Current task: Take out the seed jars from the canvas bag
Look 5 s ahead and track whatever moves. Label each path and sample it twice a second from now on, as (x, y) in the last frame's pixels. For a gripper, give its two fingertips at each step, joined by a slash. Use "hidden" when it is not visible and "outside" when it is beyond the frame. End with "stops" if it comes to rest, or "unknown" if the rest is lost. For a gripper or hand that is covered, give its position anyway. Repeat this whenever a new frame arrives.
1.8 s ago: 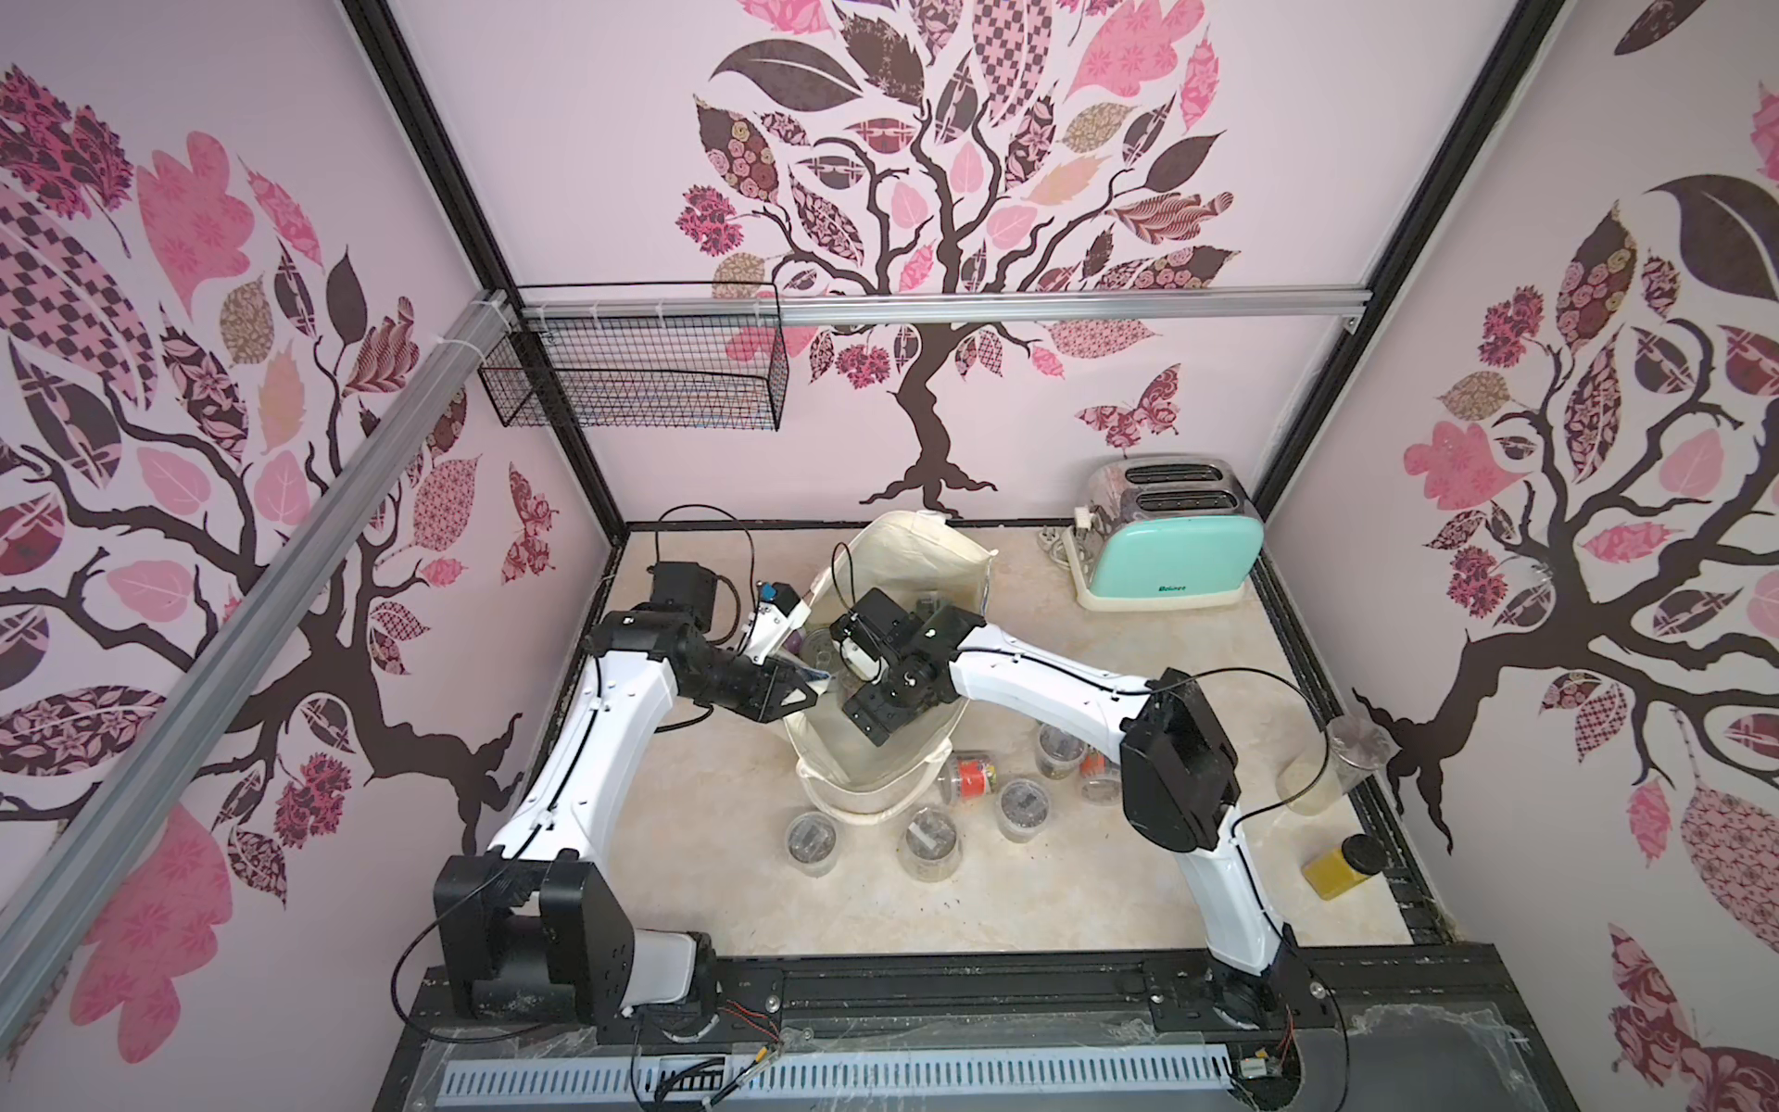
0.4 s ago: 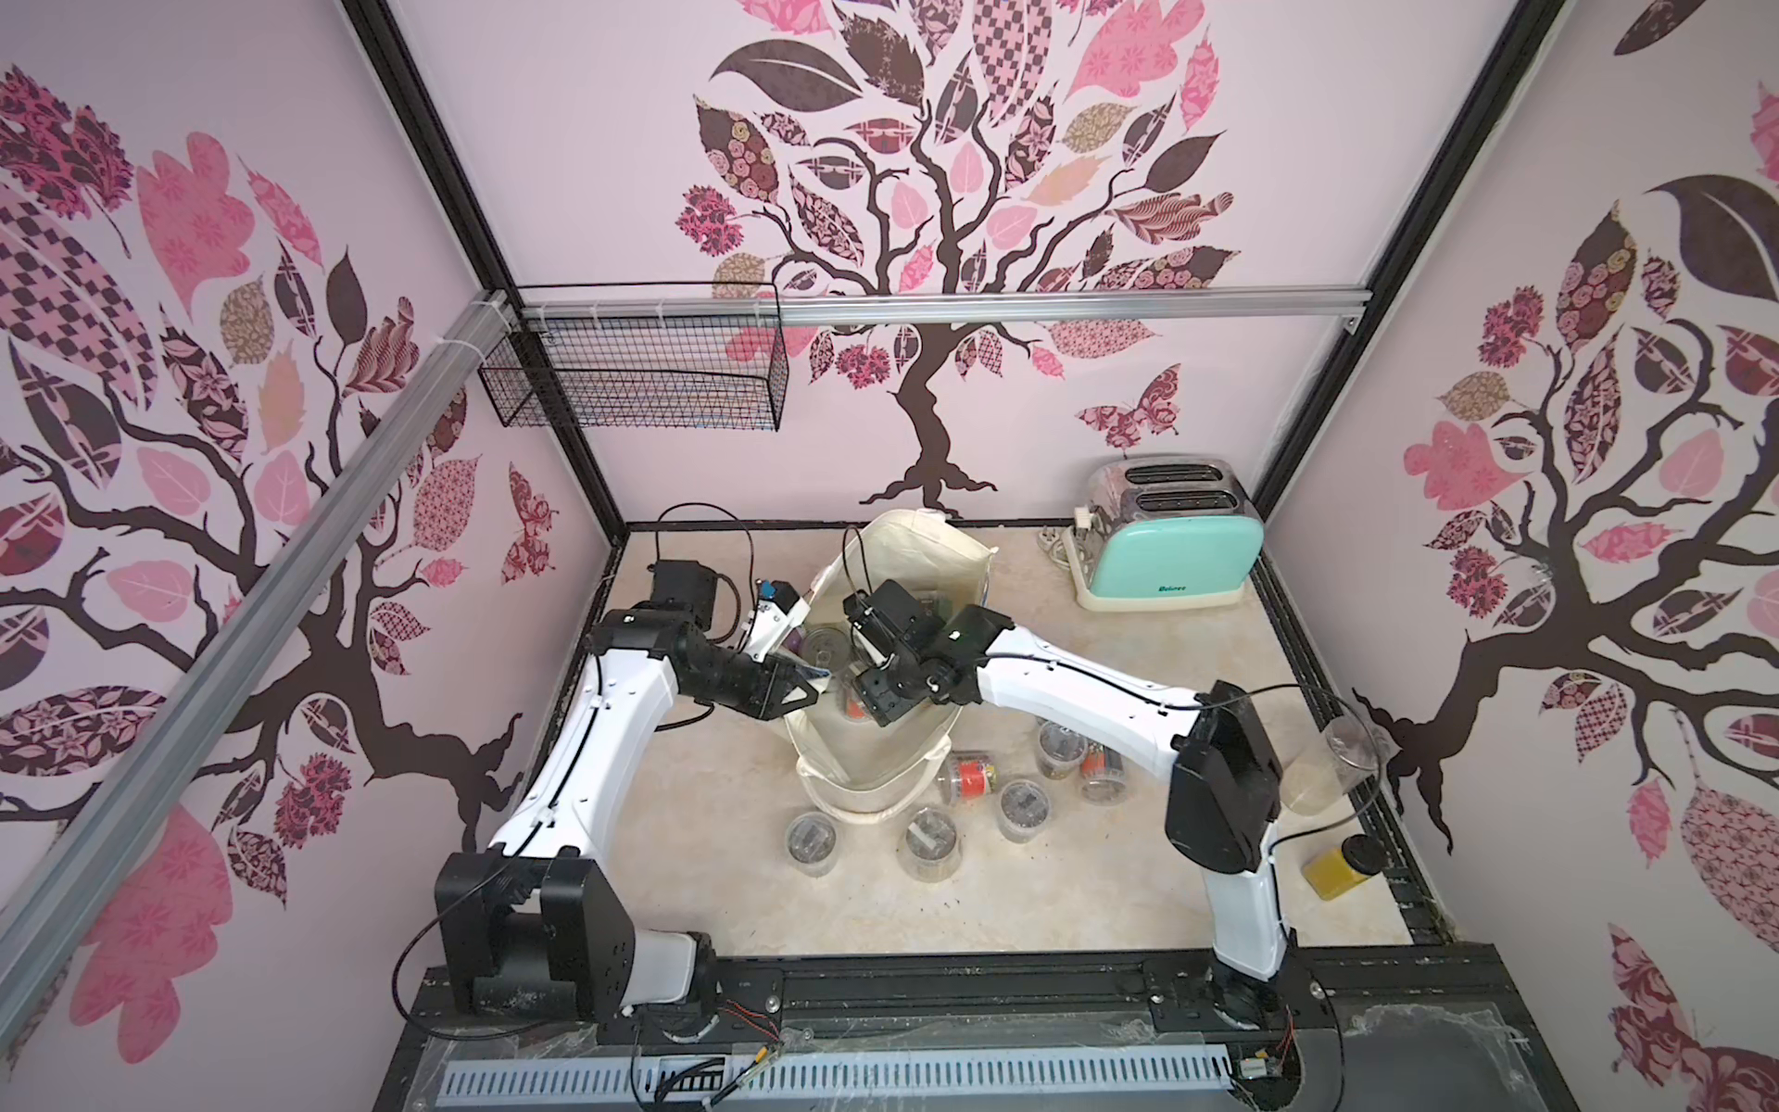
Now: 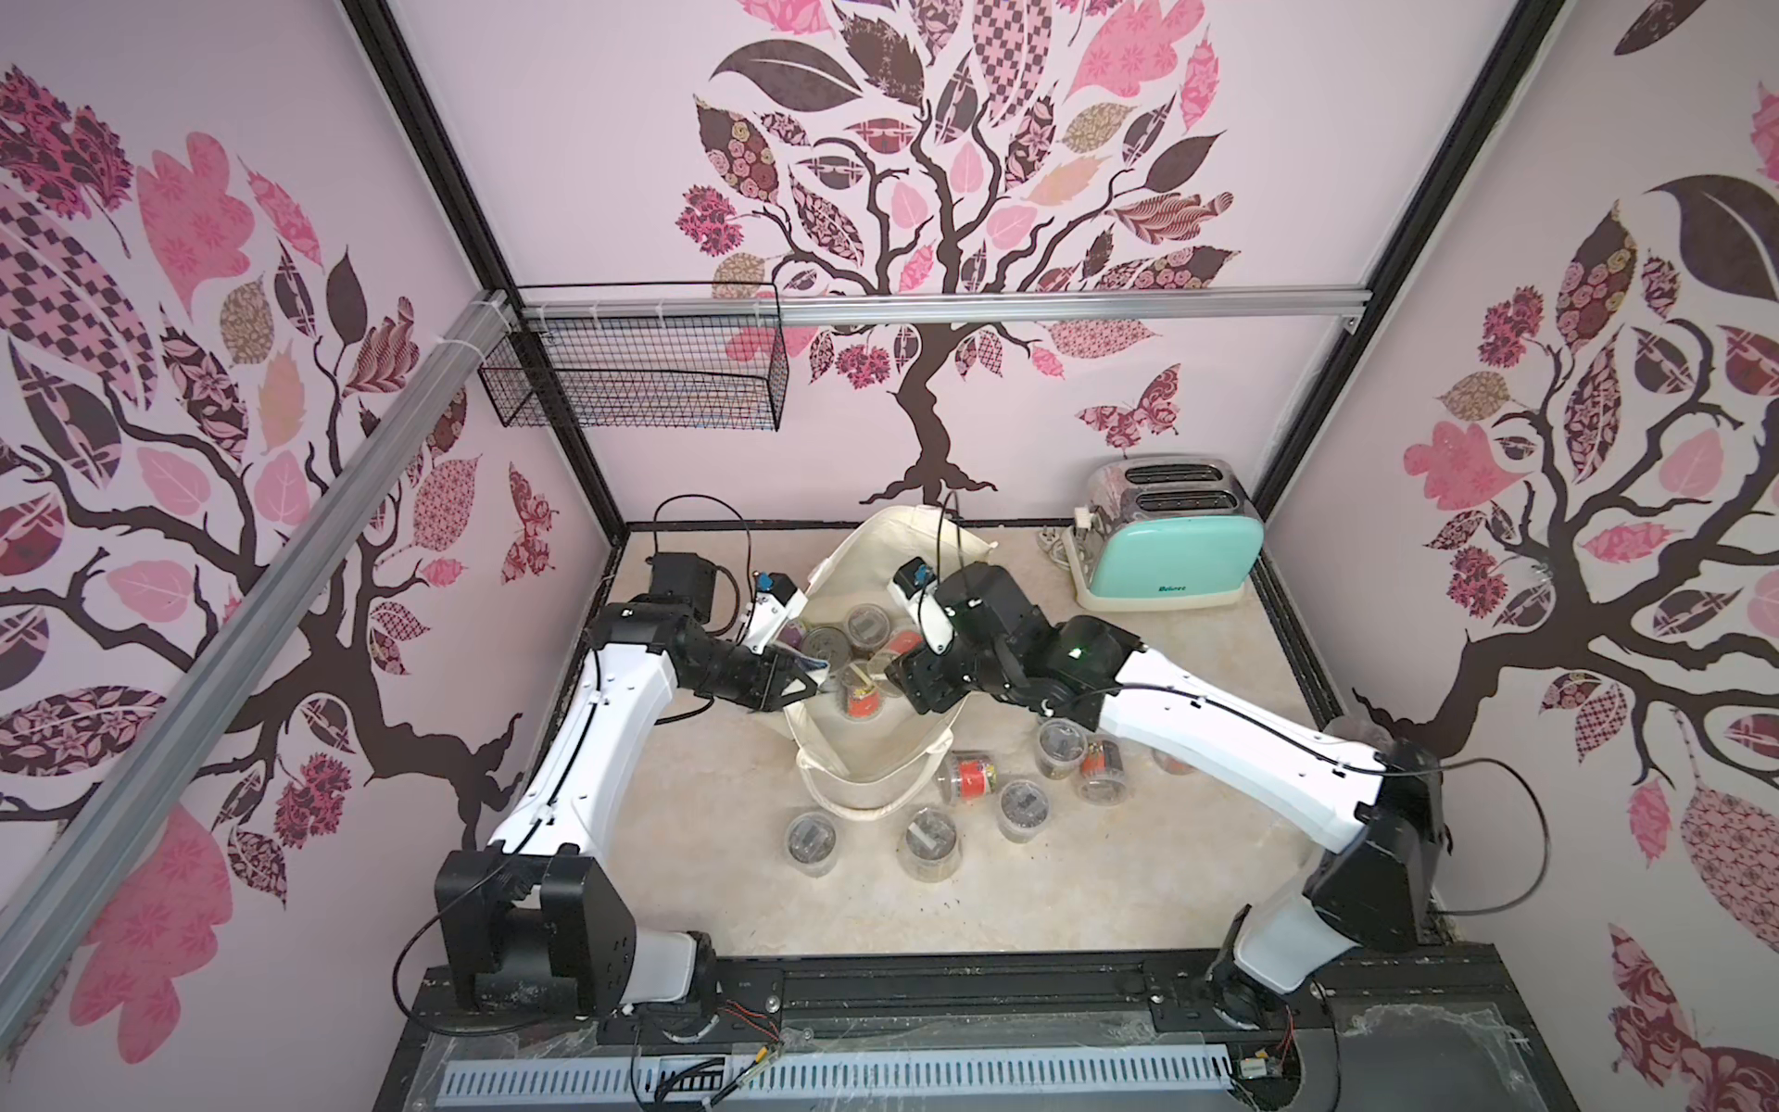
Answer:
seed jar with red label: (903, 645) (1051, 592) hidden hidden hidden (1109, 668) hidden hidden (1100, 657) stops
robot's right gripper: (890, 671)/(931, 640) (1032, 606)/(1083, 595) (1075, 666)/(1127, 665) (1090, 685)/(1145, 688) (1086, 676)/(1155, 679) (1039, 579)/(1101, 571) (907, 663)/(951, 621) (859, 679)/(908, 657) (843, 684)/(899, 669) (839, 690)/(893, 677) (841, 689)/(886, 677)

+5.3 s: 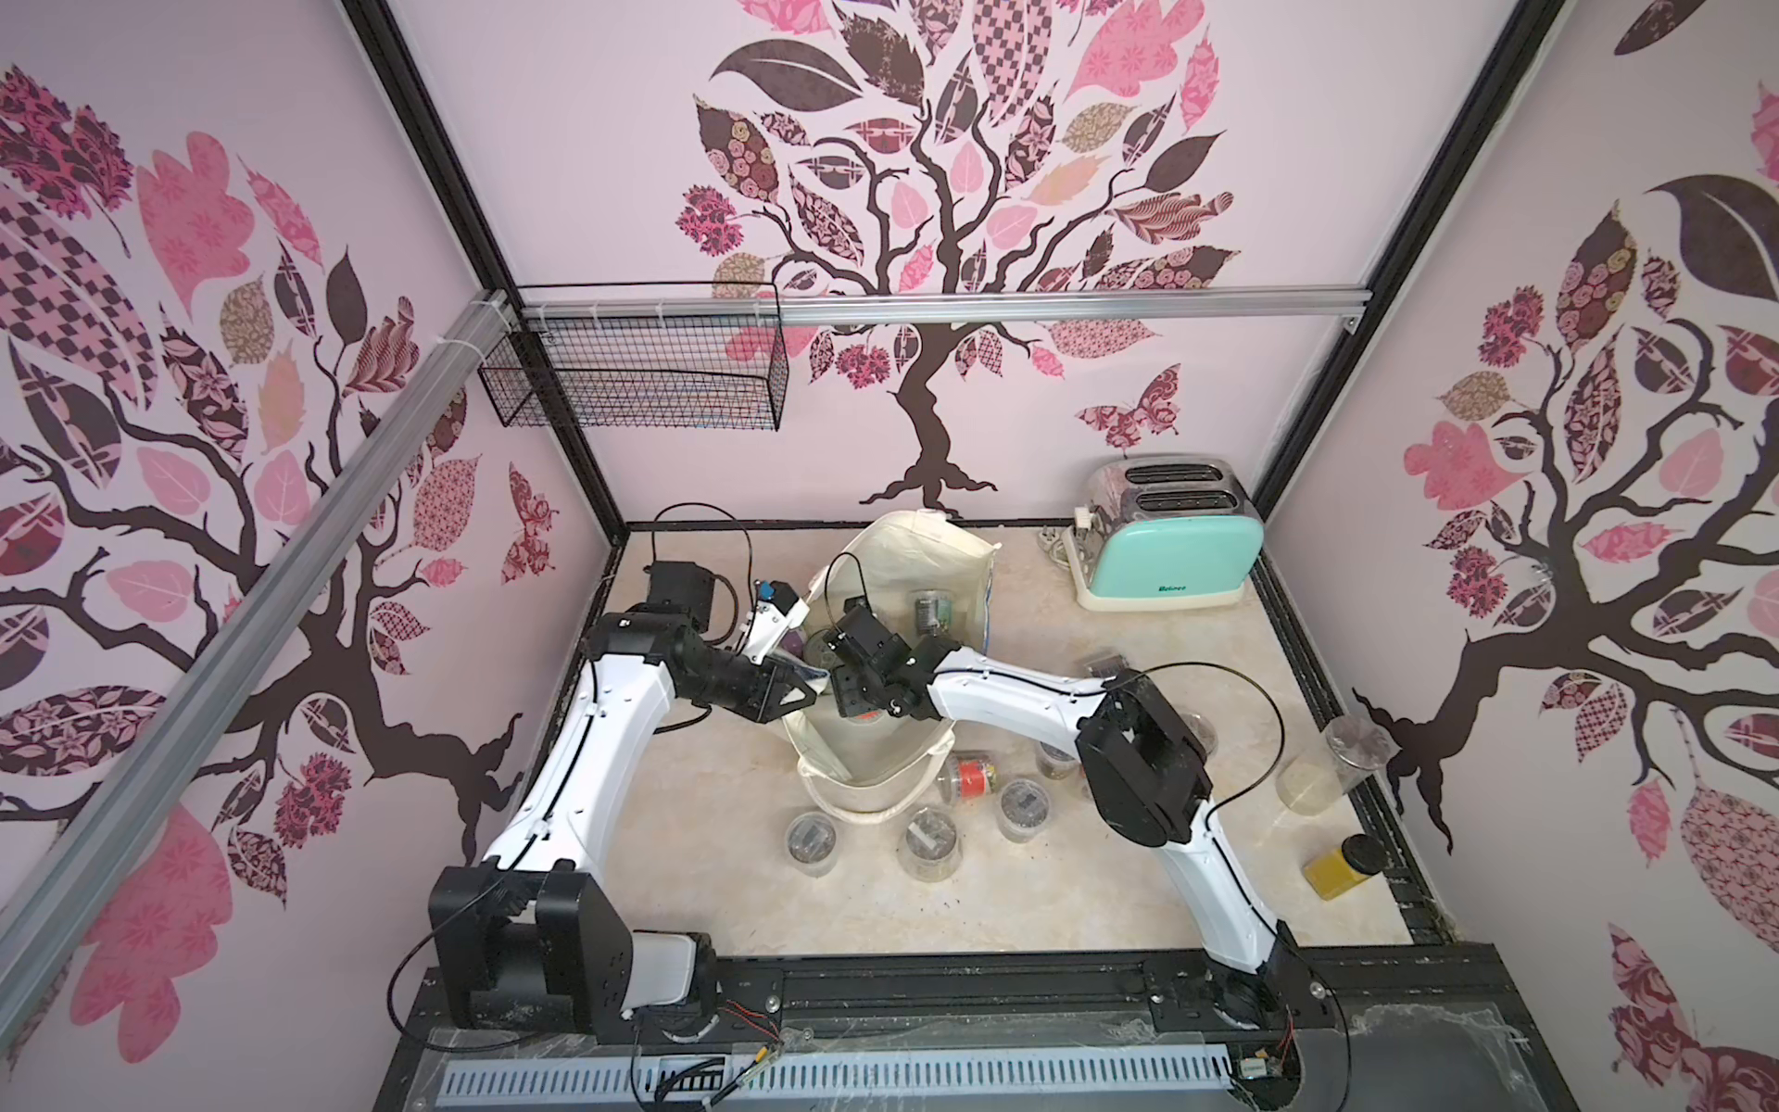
seed jar with red label: (862, 698) hidden hidden (1045, 678) (1032, 650) hidden hidden hidden hidden (995, 584) (993, 589)
robot's right gripper: (841, 687)/(880, 675) (850, 673)/(890, 662) (887, 622)/(932, 611) (1038, 572)/(1088, 573) (1047, 627)/(1097, 628) (1036, 633)/(1094, 629) (1016, 605)/(1075, 600) (966, 580)/(1020, 552) (902, 705)/(917, 634) (888, 696)/(908, 628) (886, 700)/(930, 660)

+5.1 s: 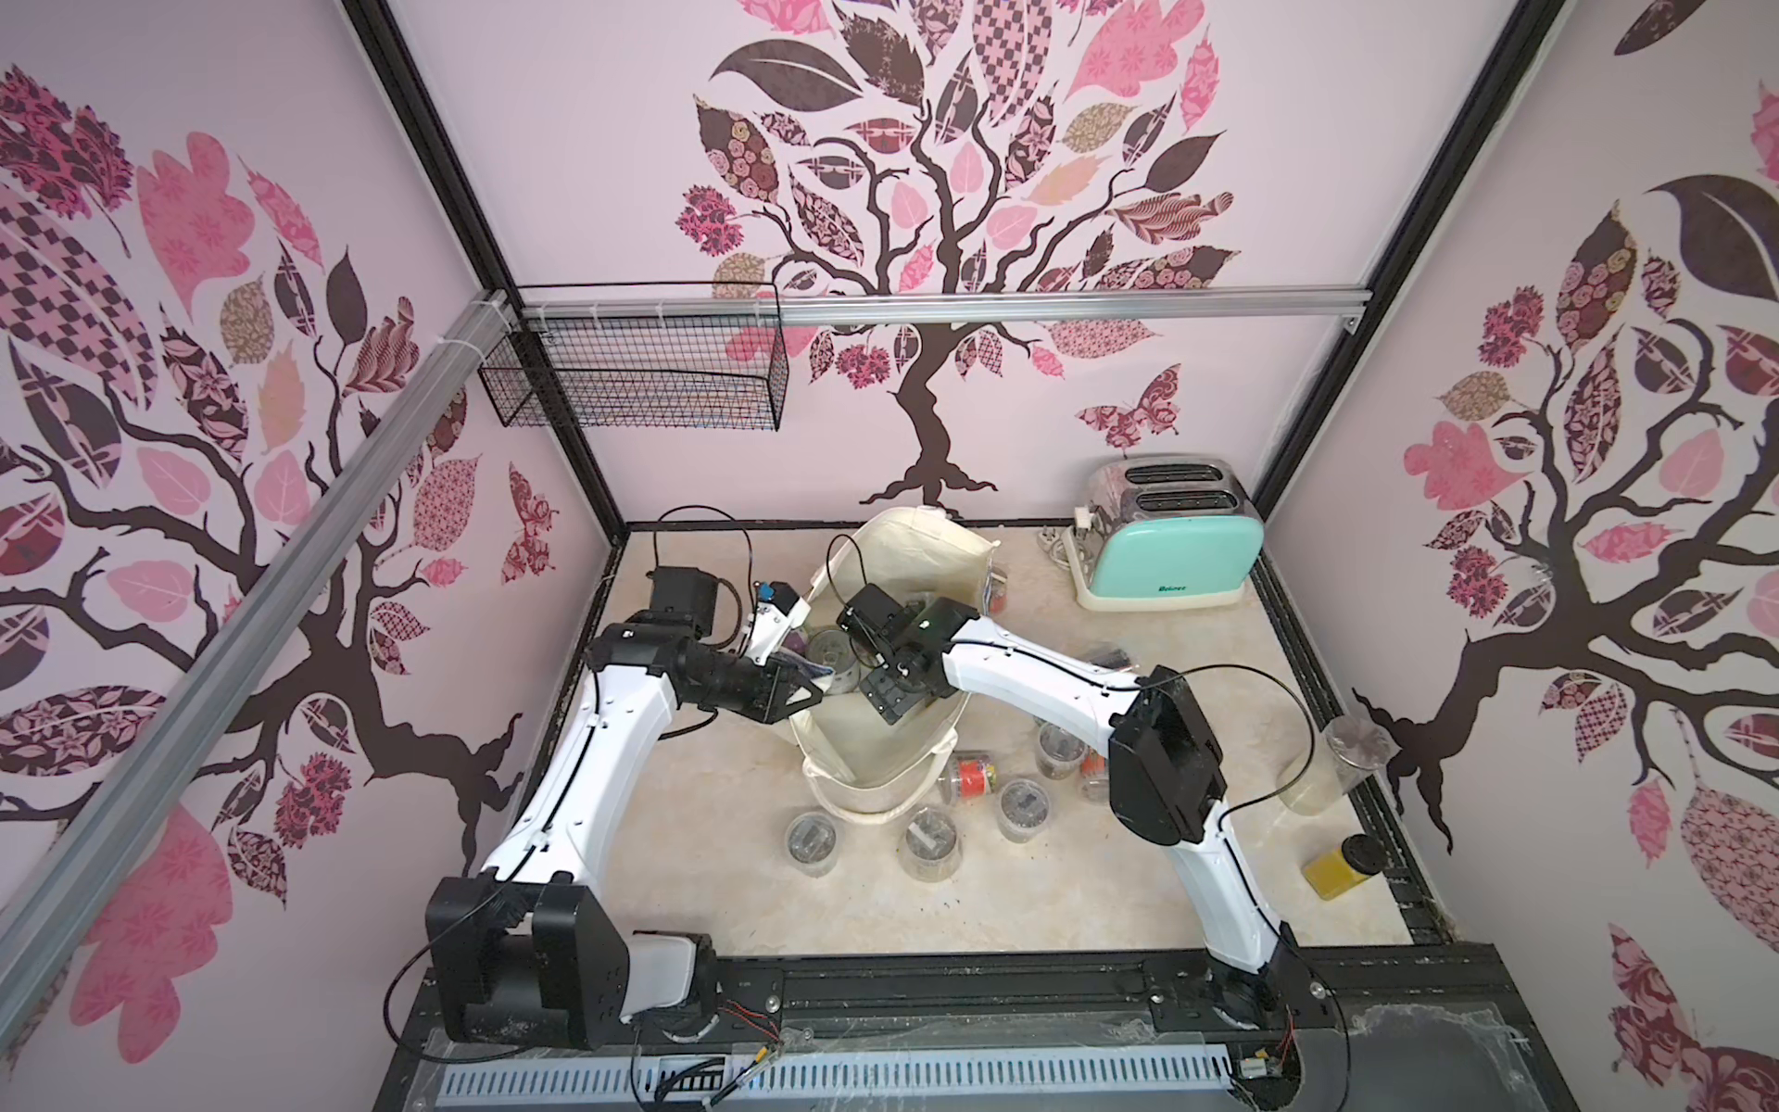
cream canvas bag: (889, 659) (889, 659) (889, 659) (889, 659) (889, 661) (892, 662) (886, 648) (879, 627) stops
seed jar with yellow label: hidden hidden hidden hidden hidden hidden hidden (959, 592) (1050, 621) (1059, 605) hidden
robot's left gripper: (817, 697)/(820, 698) (817, 696)/(820, 697) (817, 696)/(820, 697) (817, 696)/(820, 697) (817, 697)/(820, 698) (817, 698)/(820, 699) (802, 671)/(805, 672) (798, 657)/(802, 658) stops
robot's right gripper: (886, 699)/(932, 659) (888, 712)/(937, 677) (864, 724)/(911, 692) (867, 698)/(917, 681) (867, 704)/(913, 692) (871, 697)/(909, 688) (863, 641)/(900, 630) (922, 593)/(965, 579) (1032, 619)/(1079, 613) (1090, 695)/(1136, 702) (1065, 612)/(1115, 617)

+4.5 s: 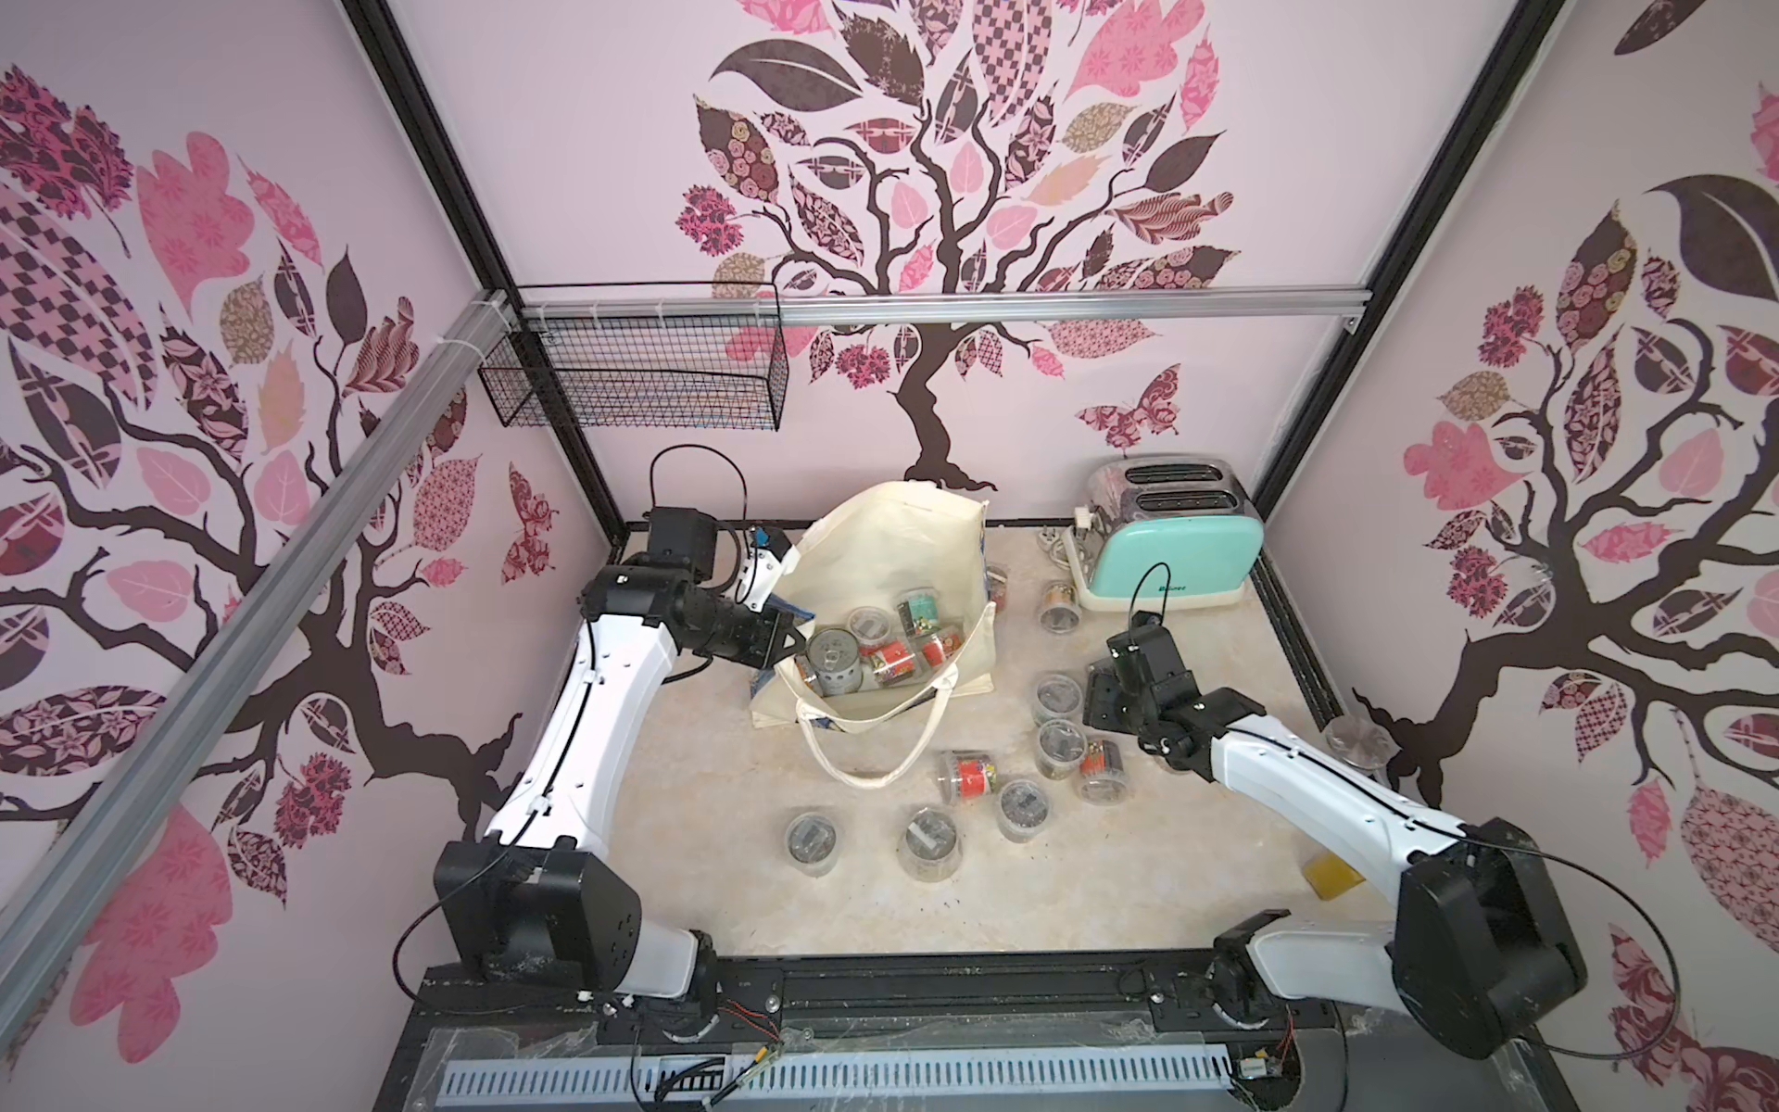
robot's left gripper: (797, 643)/(800, 644) (795, 644)/(799, 645) (793, 659)/(797, 660) (760, 610)/(799, 621) (722, 554)/(788, 585) (691, 544)/(757, 578) (700, 566)/(757, 591) (754, 578)/(757, 579) stops
robot's right gripper: (1089, 694)/(1136, 701) (1062, 605)/(1112, 609) (926, 571)/(969, 554) (886, 690)/(927, 671) (890, 713)/(930, 695) (885, 717)/(925, 698) (874, 724)/(913, 701) (820, 680)/(861, 654) (767, 688)/(806, 656) (773, 758)/(804, 720) (798, 733)/(837, 684)

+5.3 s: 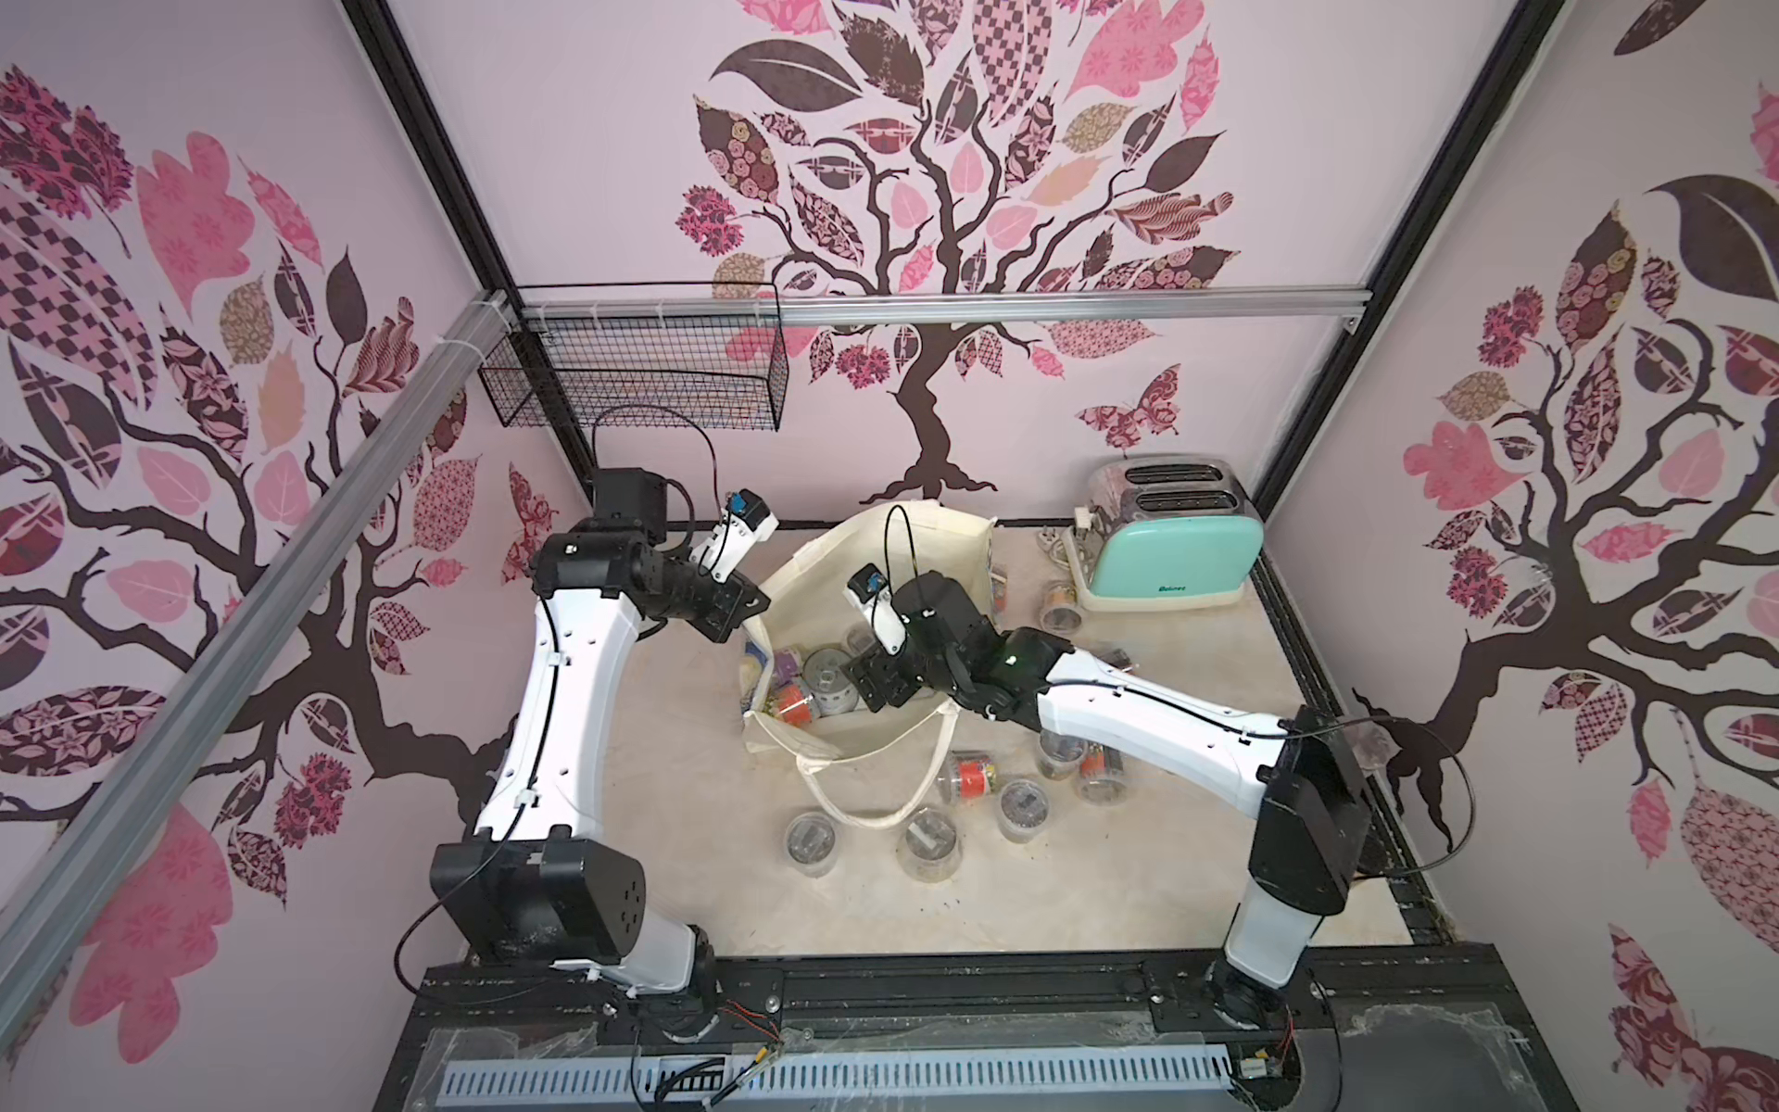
cream canvas bag: (873, 648) (873, 648) (880, 645) (878, 649) (878, 670) (876, 684) (873, 678) (873, 662) stops
robot's left gripper: (760, 601)/(764, 603) (761, 599)/(764, 601) (769, 561)/(772, 563) (774, 597)/(777, 600) (777, 626)/(780, 629) (783, 653)/(785, 656) (781, 641)/(784, 643) stops
robot's right gripper: (839, 673)/(888, 629) (832, 737)/(872, 698) (833, 737)/(876, 698) (836, 694)/(878, 641) (857, 730)/(864, 657) (833, 721)/(832, 651) (815, 703)/(840, 641) (804, 644)/(868, 634) (792, 661)/(857, 658) stops

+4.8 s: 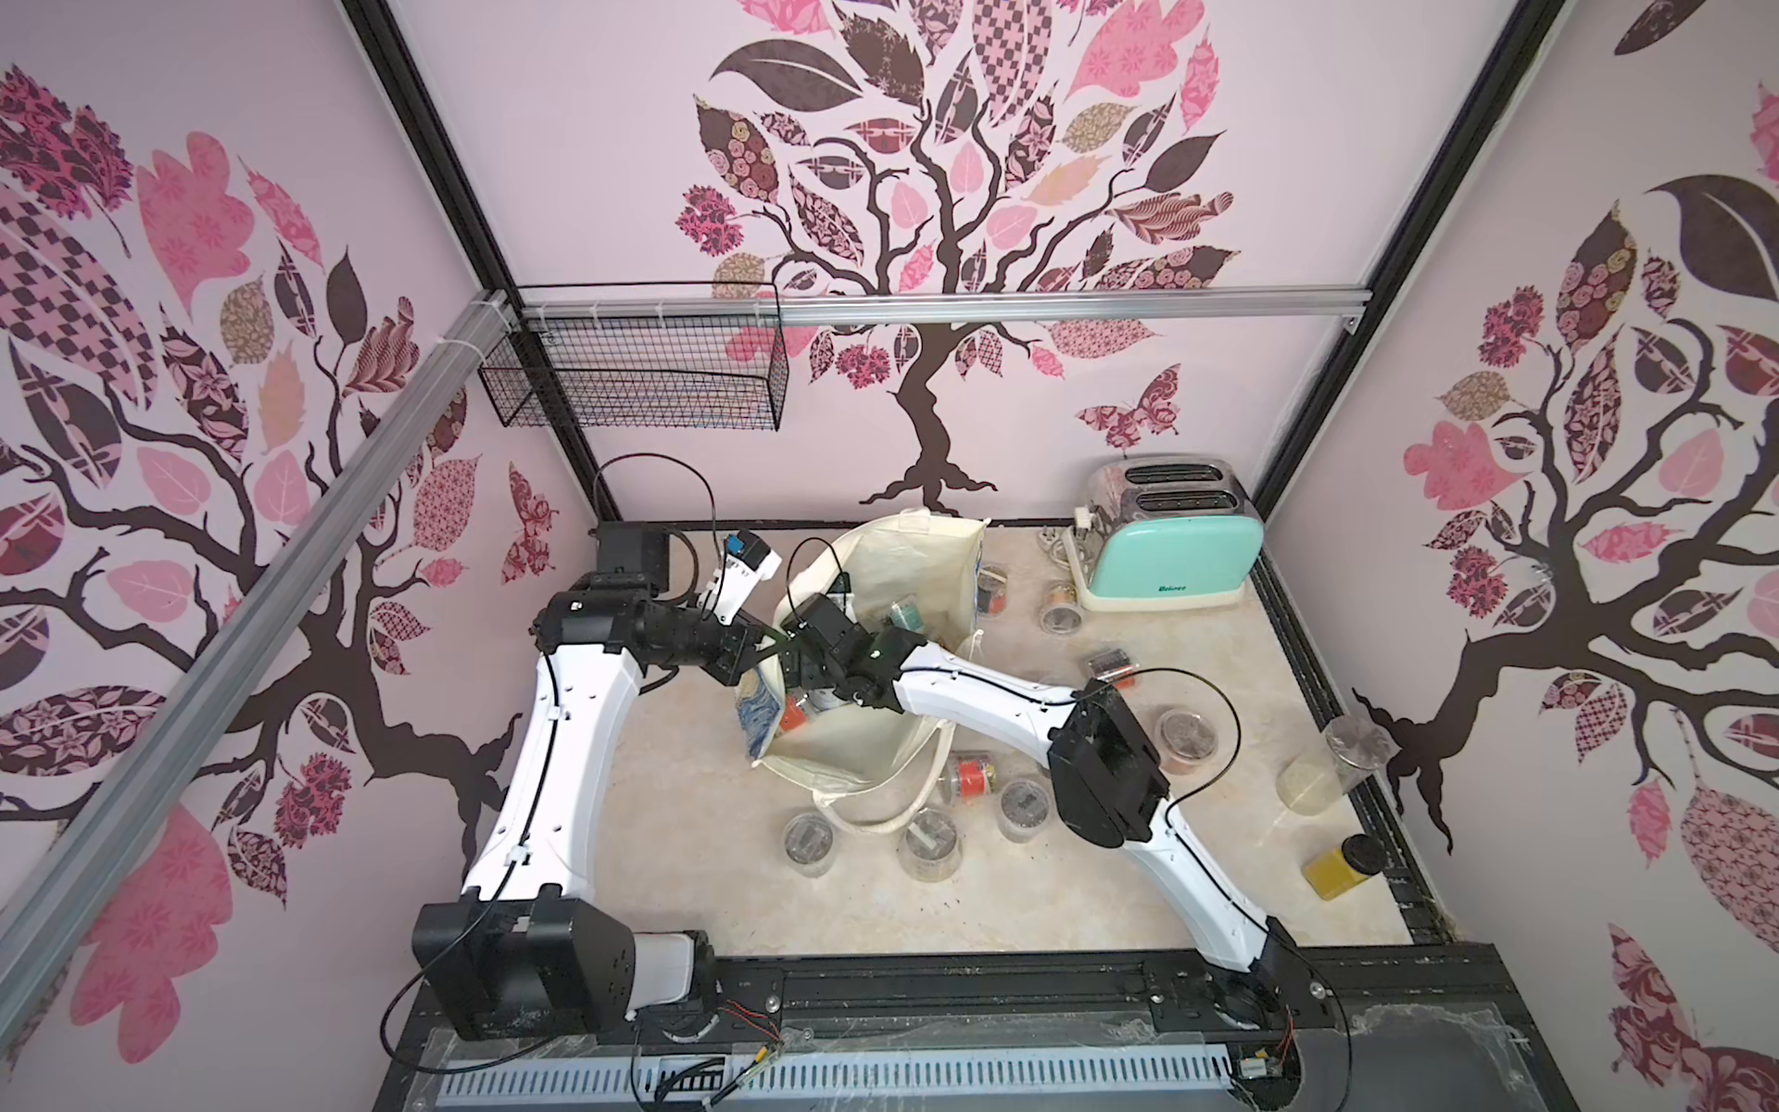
robot's left gripper: (780, 641)/(784, 643) (768, 614)/(772, 616) (771, 614)/(774, 616) (772, 615)/(775, 617) (769, 617)/(773, 618) (772, 620)/(775, 622) (773, 593)/(776, 595) (791, 614)/(794, 616) (793, 637)/(795, 640) stops
robot's right gripper: (793, 655)/(857, 651) (796, 656)/(854, 653) (798, 656)/(857, 652) (803, 655)/(853, 652) (831, 643)/(879, 636) (834, 615)/(887, 611) (840, 693)/(893, 682) (805, 649)/(870, 644) (817, 667)/(881, 661) (808, 665)/(871, 660) (800, 663)/(863, 658)

